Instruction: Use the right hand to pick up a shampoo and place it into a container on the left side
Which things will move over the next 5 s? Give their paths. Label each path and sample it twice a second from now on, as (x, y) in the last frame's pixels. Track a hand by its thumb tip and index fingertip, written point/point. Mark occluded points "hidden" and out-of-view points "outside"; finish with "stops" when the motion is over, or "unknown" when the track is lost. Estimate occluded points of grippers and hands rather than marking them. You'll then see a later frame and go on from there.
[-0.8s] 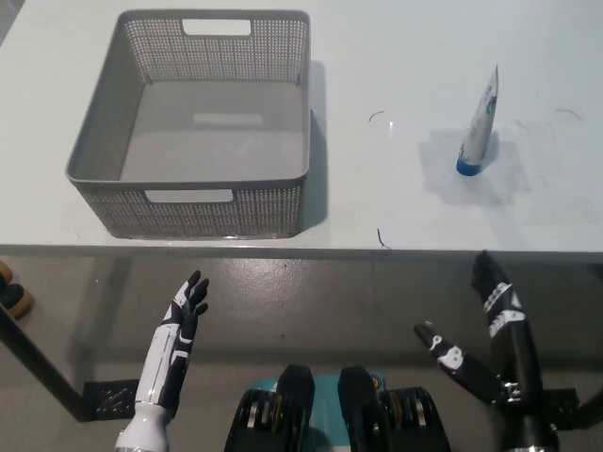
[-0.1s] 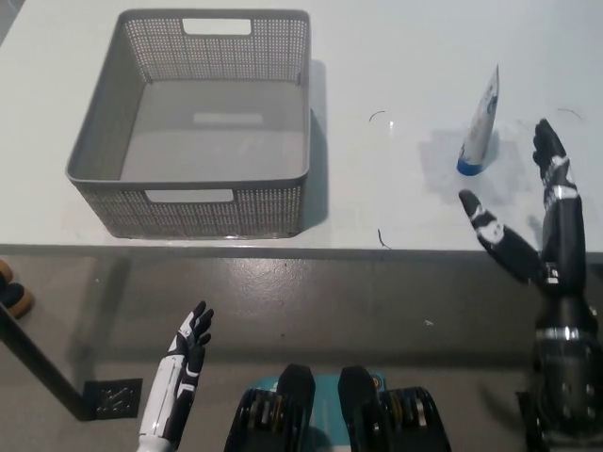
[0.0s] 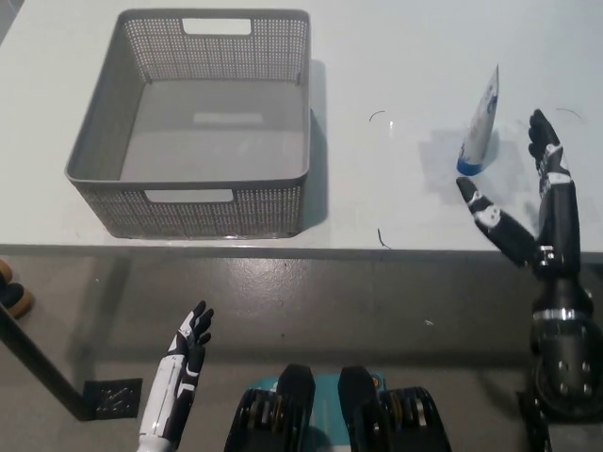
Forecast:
white shampoo tube with blue cap: (480, 127) (480, 127) (480, 127) (480, 127) (480, 127) (482, 128) (491, 130) (501, 130) (481, 39) (353, 3) (252, 41)
left hand: (200, 347)/(204, 301) (204, 349)/(207, 303) (202, 352)/(206, 306) (201, 352)/(204, 305) (201, 346)/(205, 299) (202, 338)/(206, 291) (201, 330)/(204, 282) (202, 325)/(205, 276) (202, 326)/(206, 277) (207, 336)/(210, 288) (217, 341)/(221, 294)
right hand: (459, 179)/(538, 109) (456, 137)/(528, 82) (464, 136)/(529, 93) (467, 129)/(527, 96) (460, 116)/(514, 89) (458, 113)/(491, 90) (470, 119)/(467, 101) (478, 118)/(479, 93) (458, 26)/(463, 18) outside outside

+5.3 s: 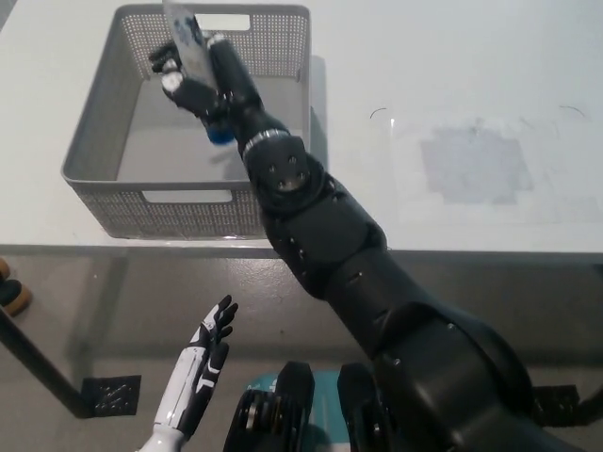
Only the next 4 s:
white shampoo tube with blue cap: (200, 72) (222, 122) (225, 162) (224, 170) stops
left hand: (224, 344)/(229, 296) (231, 341)/(237, 292) (236, 336)/(241, 286) (237, 336)/(243, 287) (237, 338)/(243, 291) (236, 344)/(241, 298) (232, 352)/(236, 308) (227, 356)/(230, 314) (226, 357)/(229, 315)
right hand: (167, 80)/(150, 57) (196, 109)/(177, 96) (176, 99)/(211, 54) (207, 46)/(260, 0) (323, 85)/(386, 31) (416, 243)/(481, 161) (407, 376)/(463, 300) (391, 391)/(441, 317) (389, 386)/(439, 315)

